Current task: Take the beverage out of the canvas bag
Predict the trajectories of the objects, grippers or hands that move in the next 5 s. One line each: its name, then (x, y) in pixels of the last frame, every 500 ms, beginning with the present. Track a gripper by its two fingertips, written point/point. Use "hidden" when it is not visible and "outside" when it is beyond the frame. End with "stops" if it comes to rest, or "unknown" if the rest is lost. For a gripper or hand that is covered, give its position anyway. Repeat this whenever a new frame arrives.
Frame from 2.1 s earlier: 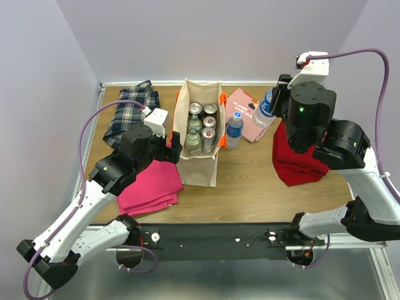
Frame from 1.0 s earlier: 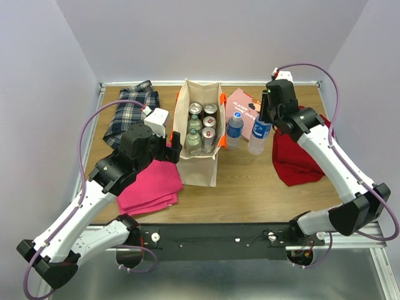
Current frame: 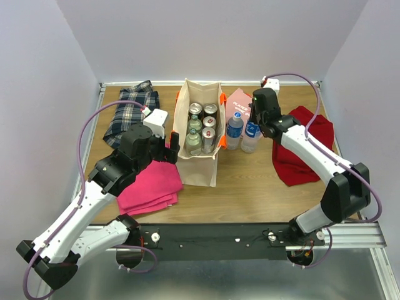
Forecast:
robot's right gripper: (255, 113)/(261, 113) (255, 105)/(261, 106) (254, 107)/(260, 108) (250, 113)/(257, 113) (250, 113)/(257, 114) (250, 114)/(257, 114) (249, 119)/(257, 120) (246, 124)/(257, 125) (242, 127)/(259, 128) (243, 128)/(261, 129) (241, 125)/(259, 126)

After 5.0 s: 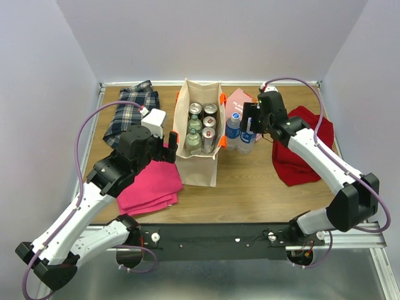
robot's left gripper: (154, 138)/(177, 145) (155, 138)/(177, 145) (155, 138)/(177, 145) (154, 138)/(177, 146) (154, 138)/(177, 146) (154, 138)/(177, 146) (154, 138)/(177, 146) (154, 139)/(177, 147) (156, 140)/(178, 148) (158, 141)/(180, 149) (163, 146)/(184, 155)
robot's right gripper: (241, 125)/(259, 126) (241, 131)/(258, 131) (242, 132)/(258, 132) (242, 129)/(256, 128) (243, 129)/(257, 128) (246, 126)/(260, 127) (246, 123)/(260, 124) (246, 126)/(260, 126) (248, 128)/(265, 129) (247, 105)/(267, 106) (213, 104)/(230, 101)

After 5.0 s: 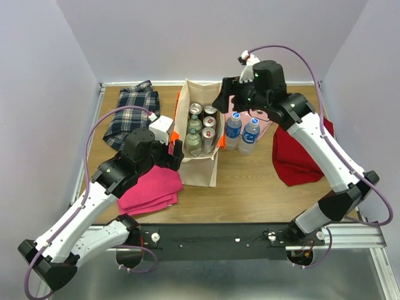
robot's left gripper: (163, 146)/(184, 155) (167, 150)/(187, 160) (170, 152)/(188, 162) (167, 150)/(187, 160) (164, 149)/(184, 159) stops
robot's right gripper: (213, 104)/(230, 101) (196, 119)/(212, 113) (195, 133)/(210, 128) (190, 129)/(204, 124) (191, 132)/(203, 127) (187, 131)/(199, 126) (187, 138)/(198, 132) (188, 138)/(196, 134) (189, 137)/(195, 134) (190, 136)/(195, 133) (190, 133)/(195, 130)

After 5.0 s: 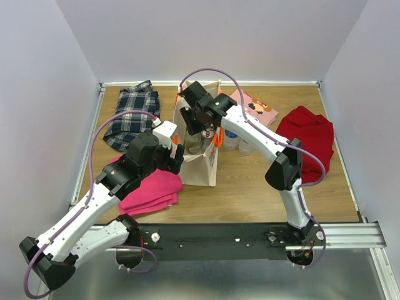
clear glass bottle: (193, 140) (193, 137) (192, 131) (193, 126) (196, 121) (209, 111) (225, 117) (242, 125) (244, 140) (237, 144) (231, 148)
robot's left gripper: (162, 148)/(182, 158) (162, 148)/(182, 158) (160, 144)/(181, 153) (155, 140)/(178, 148) (154, 137)/(177, 145) (156, 136)/(179, 144) stops
robot's right gripper: (190, 133)/(195, 130) (189, 130)/(194, 128) (190, 122)/(196, 120) (193, 119)/(199, 117) (198, 112)/(205, 109) (210, 104)/(217, 102) (242, 94)/(250, 92) (246, 115)/(254, 114) (244, 136)/(251, 134) (237, 139)/(243, 137) (229, 142)/(235, 140)

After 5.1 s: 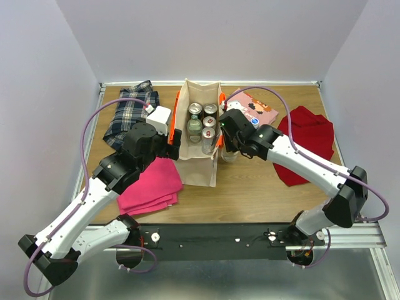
robot's left gripper: (157, 134)/(180, 141) (157, 134)/(179, 142) (157, 134)/(180, 142) (157, 134)/(180, 142) (158, 134)/(180, 142) (159, 135)/(182, 143) (166, 137)/(187, 147) (168, 140)/(188, 150) (168, 142)/(188, 153) (169, 144)/(189, 155) (173, 147)/(192, 159)
robot's right gripper: (228, 143)/(234, 141) (229, 143)/(235, 142) (229, 141)/(235, 140) (228, 141)/(234, 140) (227, 141)/(235, 139) (224, 134)/(240, 131) (224, 113)/(241, 112) (210, 107)/(227, 104) (198, 112)/(213, 108) (197, 122)/(211, 117) (198, 128)/(213, 124)

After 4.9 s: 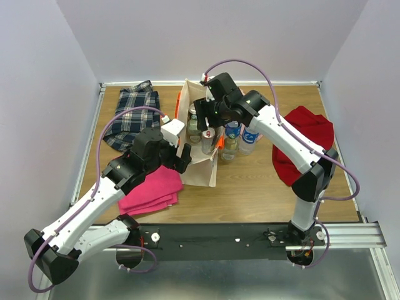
slim silver can: (208, 140) (208, 140) (208, 140) (208, 140) (208, 140) (207, 140) (207, 141) (206, 140) (204, 136) (201, 131) (199, 131)
robot's right gripper: (198, 128)/(213, 123) (198, 134)/(212, 129) (199, 134)/(214, 129) (199, 138)/(214, 132) (202, 140)/(216, 134) (200, 139)/(214, 133) (200, 140)/(213, 135) (200, 140)/(211, 135) (200, 140)/(211, 135) (197, 124)/(208, 119) (196, 125)/(207, 121)

